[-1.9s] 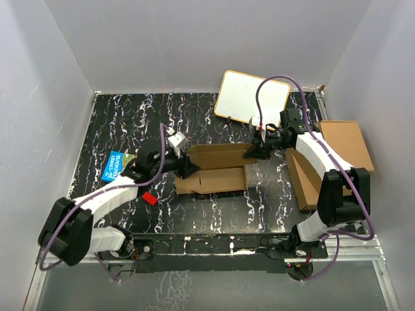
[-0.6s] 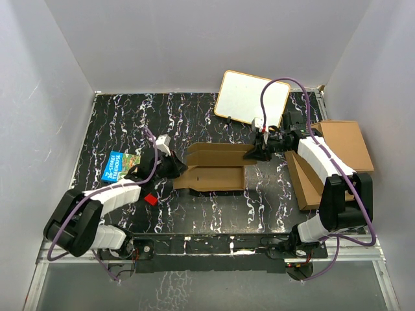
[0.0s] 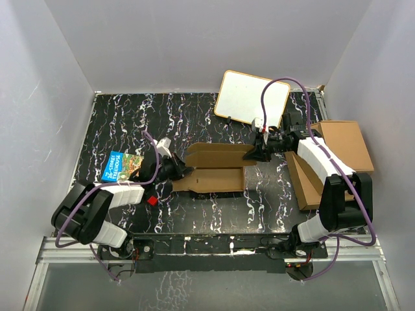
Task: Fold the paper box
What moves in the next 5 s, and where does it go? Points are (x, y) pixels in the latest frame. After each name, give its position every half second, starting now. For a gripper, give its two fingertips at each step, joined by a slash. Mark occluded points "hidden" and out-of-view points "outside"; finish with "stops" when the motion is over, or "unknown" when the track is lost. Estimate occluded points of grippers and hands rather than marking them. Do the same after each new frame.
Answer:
brown cardboard box: (215, 168) (215, 168) (215, 168) (215, 167) (215, 168) (215, 171) (212, 172) (212, 176) stops
robot's left gripper: (193, 168)/(194, 168) (192, 169)/(193, 168) (187, 173)/(188, 172) (189, 173)/(190, 172) (192, 170)/(193, 169) (196, 169)/(197, 168) (182, 170)/(186, 170) (168, 159)/(176, 166) (179, 165)/(183, 175) (189, 168)/(190, 181) (195, 169)/(196, 180)

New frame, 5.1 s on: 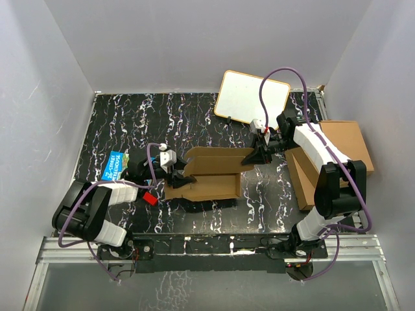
robot's left gripper: (195, 169)/(197, 179) (196, 173)/(196, 175) (194, 169)/(196, 176) (174, 158)/(182, 165) (173, 182)/(177, 180) (183, 197)/(187, 194) (190, 189)/(193, 187) (189, 188)/(193, 187) (168, 183)/(178, 181) (172, 184)/(177, 183) (179, 181)/(180, 181)

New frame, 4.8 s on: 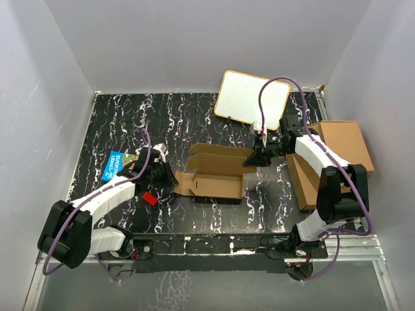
robot's left gripper: (177, 183)/(178, 183) (184, 183)/(185, 183) (189, 183)/(191, 182) (188, 187)/(189, 186) (187, 184)/(188, 184) (187, 183)/(188, 183) (190, 181)/(192, 181) (188, 181)/(198, 181) (190, 184)/(199, 181) (191, 182)/(199, 176) (193, 182)/(197, 179)

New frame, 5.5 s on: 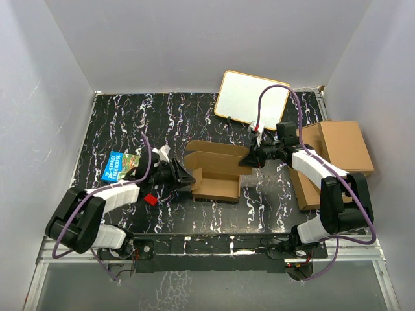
robot's left gripper: (190, 183)/(195, 180) (193, 183)/(199, 181) (191, 186)/(196, 185) (191, 184)/(192, 184) (189, 184)/(193, 184) (188, 182)/(194, 182) (190, 178)/(192, 178) (185, 175)/(193, 176) (181, 175)/(192, 175) (160, 194)/(176, 187) (145, 199)/(160, 190)

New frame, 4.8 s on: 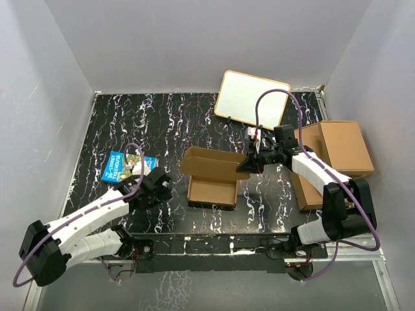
small red block: hidden (150, 199) (150, 200) (157, 193) (186, 190) (220, 189) (218, 191) stops
robot's left gripper: (150, 202)/(165, 194) (144, 204)/(158, 195) (146, 203)/(152, 198) (149, 202)/(155, 199) (190, 185)/(194, 187) (215, 190)/(219, 195) (214, 189)/(218, 195) (209, 172)/(222, 183) (168, 170)/(186, 173) (177, 166)/(191, 172) (183, 168)/(190, 172)

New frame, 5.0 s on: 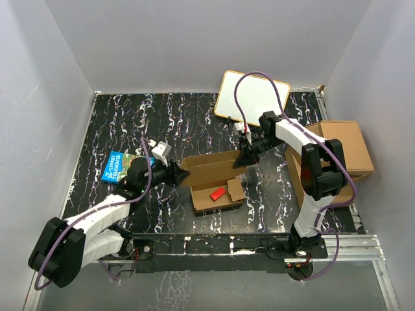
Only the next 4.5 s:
brown cardboard box: (215, 180) (212, 176) (211, 174) (214, 175) (215, 175) (216, 176) (218, 175) stops
small red block: (217, 194) (215, 189) (215, 186) (218, 187) (219, 188) (221, 189) (225, 187) (226, 185) stops
robot's left gripper: (183, 168)/(189, 172) (187, 169)/(187, 170) (184, 169)/(185, 169) (188, 172)/(189, 172) (189, 172)/(190, 172) (189, 172)/(190, 173) (191, 173)/(192, 173) (193, 173)/(194, 174) stops
robot's right gripper: (232, 167)/(232, 166) (232, 165)/(232, 159) (244, 162)/(249, 151) (237, 172)/(245, 164) (234, 175)/(241, 168) (235, 179)/(240, 173) (239, 175)/(240, 174) (239, 174)/(242, 170) stops

